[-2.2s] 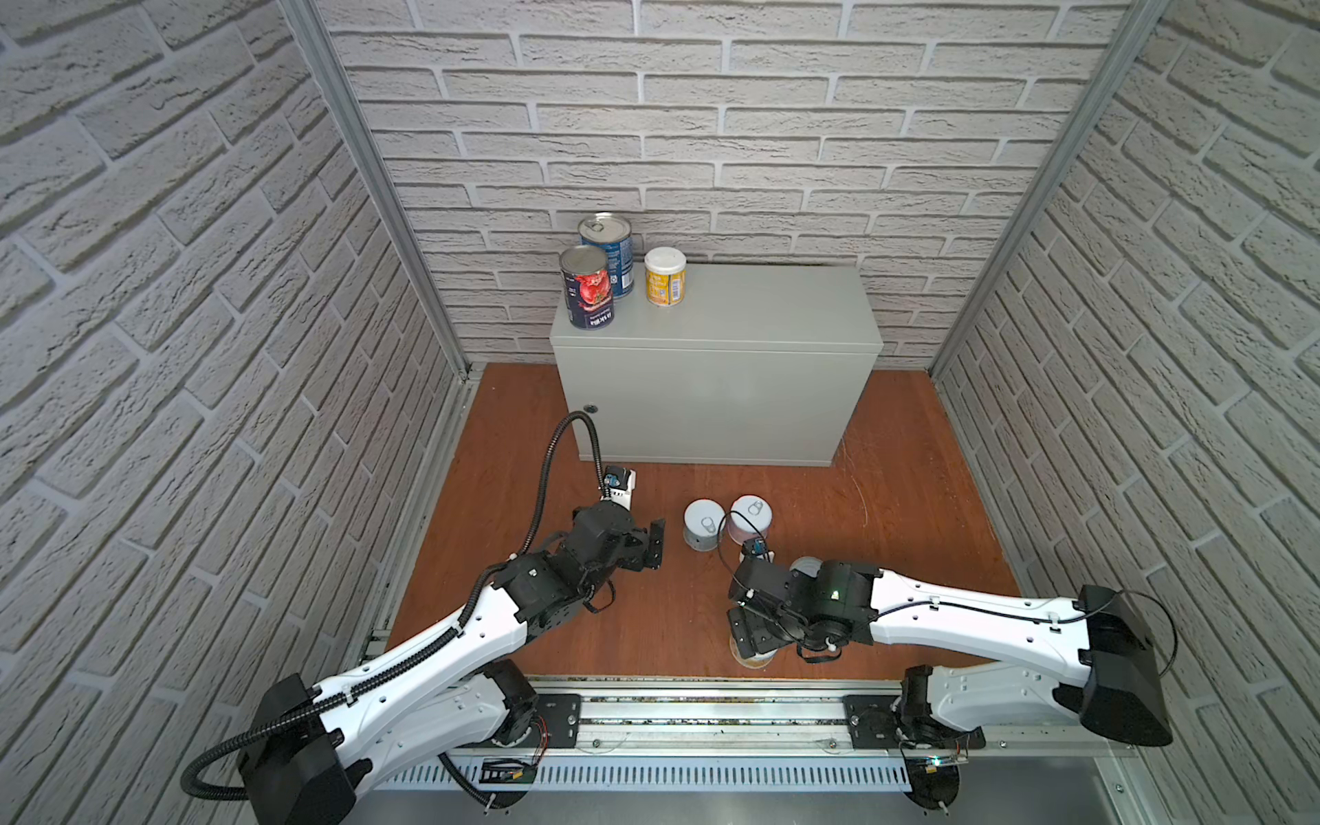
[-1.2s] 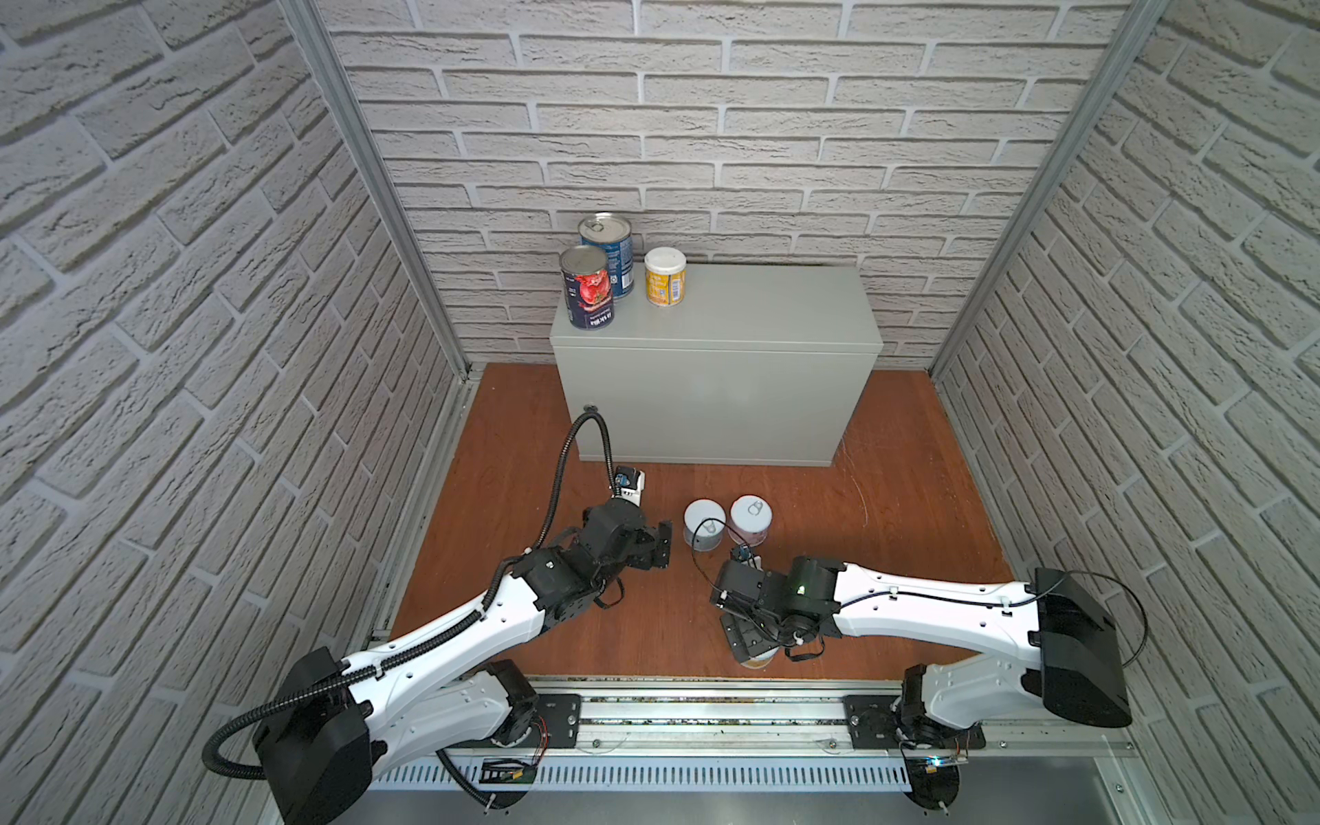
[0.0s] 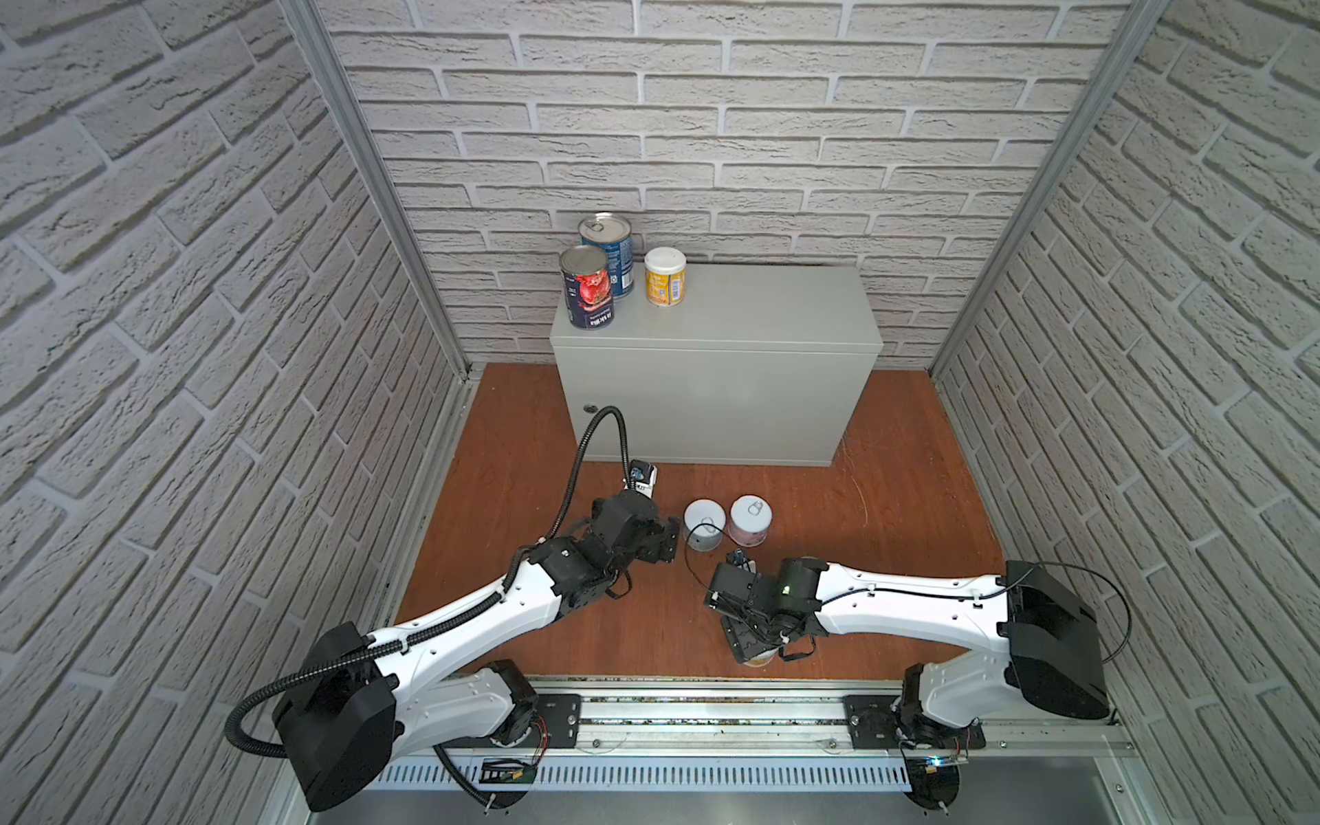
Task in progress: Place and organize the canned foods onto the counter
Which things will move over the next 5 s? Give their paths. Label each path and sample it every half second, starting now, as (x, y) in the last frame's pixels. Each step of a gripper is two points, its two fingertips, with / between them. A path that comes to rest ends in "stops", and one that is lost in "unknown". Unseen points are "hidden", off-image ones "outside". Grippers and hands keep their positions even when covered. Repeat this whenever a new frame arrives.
yellow can with pull-tab lid: (755, 643) (751, 622) (738, 585) (729, 556) (733, 548) (737, 537) (740, 530) (744, 527) (750, 531) (758, 537) (765, 542)
robot's left gripper: (624, 506)/(675, 520) (623, 502)/(674, 515) (623, 500)/(675, 514) (628, 499)/(679, 513) (642, 501)/(691, 520) (644, 500)/(692, 520) (664, 510)/(708, 541) (697, 532)/(732, 577) (724, 515)/(756, 564) (746, 523)/(772, 570) (764, 520)/(789, 569)
robot's right gripper: (736, 640)/(776, 623) (737, 615)/(777, 605) (730, 582)/(769, 576) (723, 551)/(761, 546) (727, 541)/(762, 538) (735, 531)/(769, 530) (735, 524)/(768, 524) (740, 530)/(770, 528) (743, 535)/(773, 533) stops

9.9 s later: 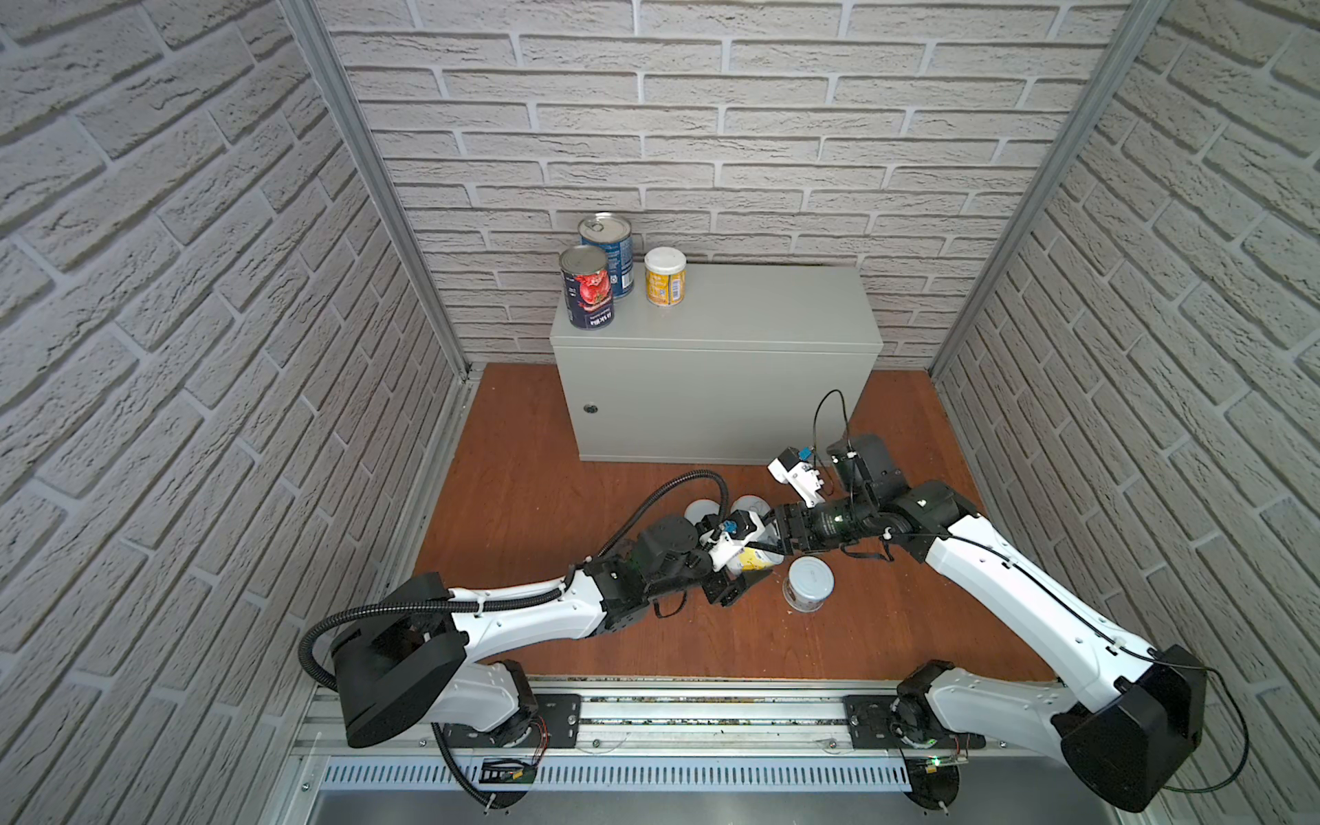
yellow can with pull-tab lid: (757, 544) (755, 542) (745, 526) (742, 522) (745, 507) (761, 466) (759, 422) (731, 368) (702, 328) (688, 317) (679, 314)
robot's left gripper: (746, 529)/(768, 569) (743, 528)/(766, 567) (732, 521)/(758, 555) (728, 518)/(755, 550) (726, 499)/(756, 528) (748, 452)/(782, 480) (746, 418)/(783, 446) (712, 358)/(755, 380) (673, 313)/(719, 329) (664, 312)/(708, 324) (650, 305)/(694, 313)
robot's right gripper: (744, 542)/(769, 541) (742, 541)/(766, 540) (739, 543)/(768, 541) (754, 541)/(784, 534) (797, 543)/(832, 530) (807, 543)/(843, 535) (797, 545)/(831, 538) (796, 546)/(828, 538) (804, 552)/(837, 542) (809, 559)/(844, 550) (810, 562)/(845, 553)

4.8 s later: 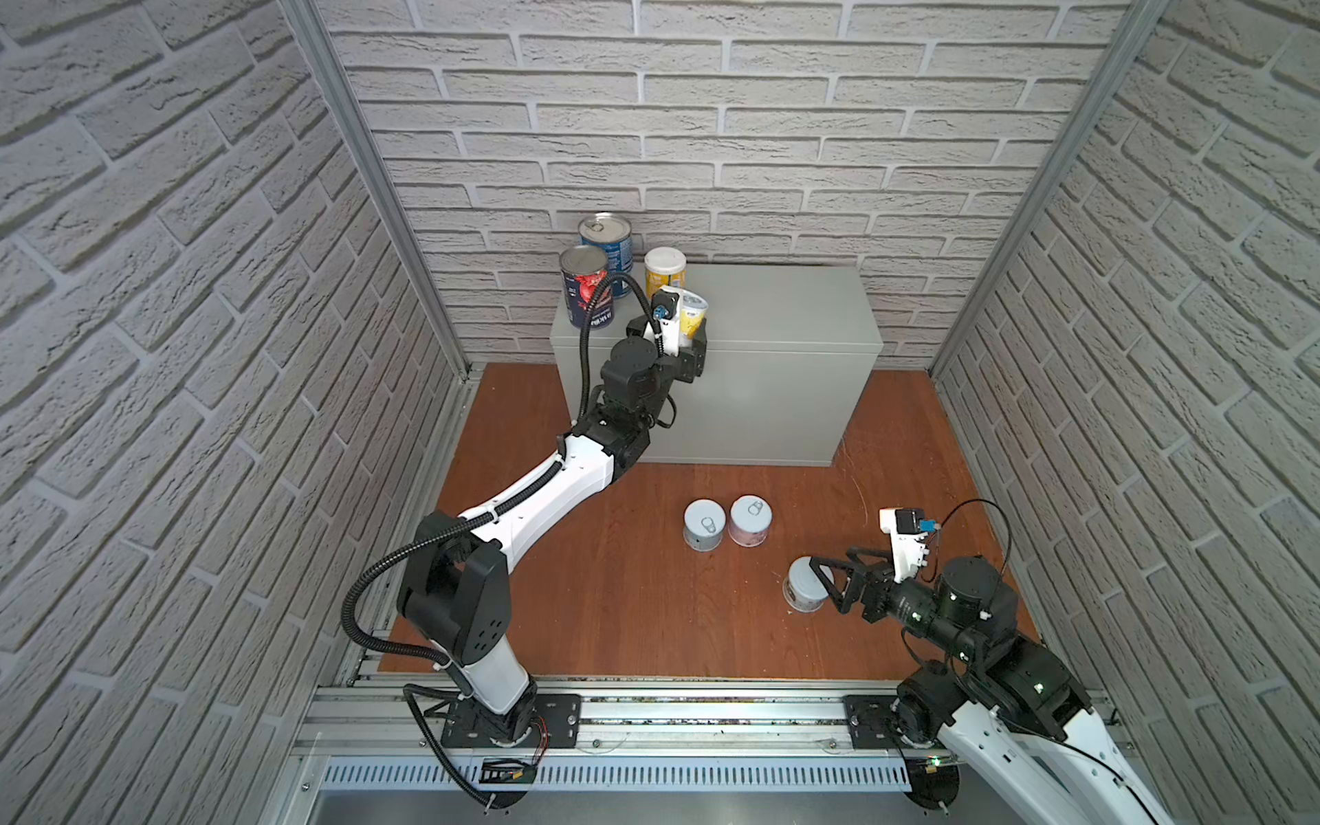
robot's left gripper: (659, 309)/(703, 320) (646, 301)/(697, 310) (645, 295)/(702, 304) (657, 317)/(714, 328) (655, 312)/(707, 323) (657, 296)/(698, 305) (642, 289)/(697, 300) (643, 297)/(700, 308) (638, 311)/(695, 321) (619, 327)/(678, 335) (598, 347)/(658, 351)

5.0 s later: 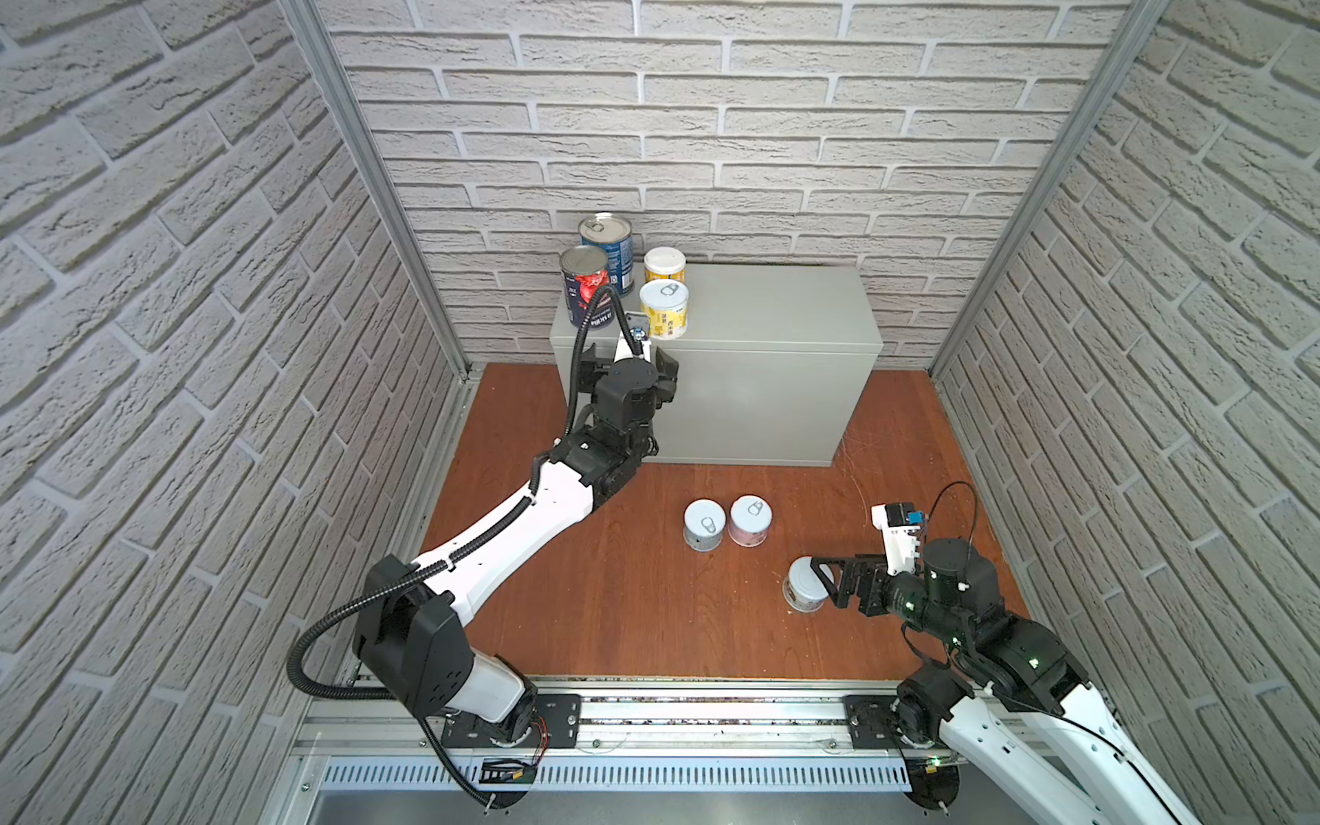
pale can with plain silver lid: (806, 584) (806, 584) (806, 584) (806, 584) (806, 584) (806, 584) (808, 584) (813, 583) (812, 571) (806, 559) (798, 551)
robot's left gripper: (598, 347)/(658, 351) (584, 418)/(641, 424) (654, 475)/(706, 496) (723, 522)/(765, 556) (763, 541)/(803, 575) (784, 548)/(824, 583) (799, 555)/(834, 590) (802, 564)/(835, 597) (803, 557)/(835, 585) (792, 542)/(829, 568) (785, 538)/(819, 561)
robot's right gripper: (812, 562)/(854, 560) (810, 567)/(857, 568) (824, 573)/(872, 577) (846, 575)/(893, 588) (855, 579)/(901, 594) stops

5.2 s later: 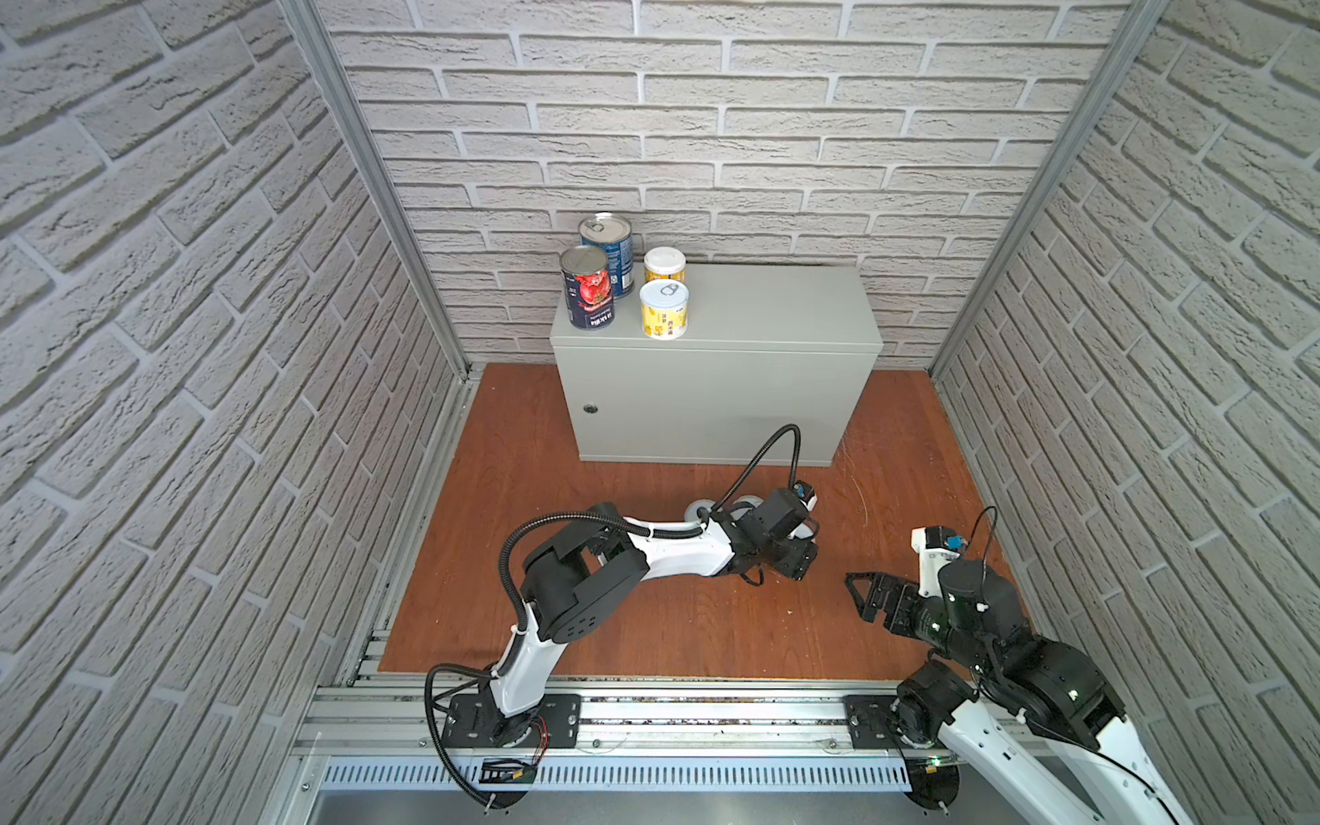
pale can with plain silver lid: (794, 544) (757, 503) (732, 507) (710, 506) (710, 512) (722, 518) (732, 518) stops
robot's left gripper: (780, 534)/(814, 554) (745, 496)/(781, 509) (714, 499)/(750, 510) (691, 499)/(727, 504) (696, 511)/(731, 514) (707, 514)/(739, 517) (716, 515)/(748, 517) (726, 523)/(757, 526) stops
robot's right gripper: (847, 578)/(895, 590) (814, 567)/(858, 566) (781, 543)/(822, 531) (727, 550)/(763, 518) (711, 553)/(744, 511) (709, 551)/(744, 508) (713, 545)/(750, 503) (715, 540)/(753, 500) stops

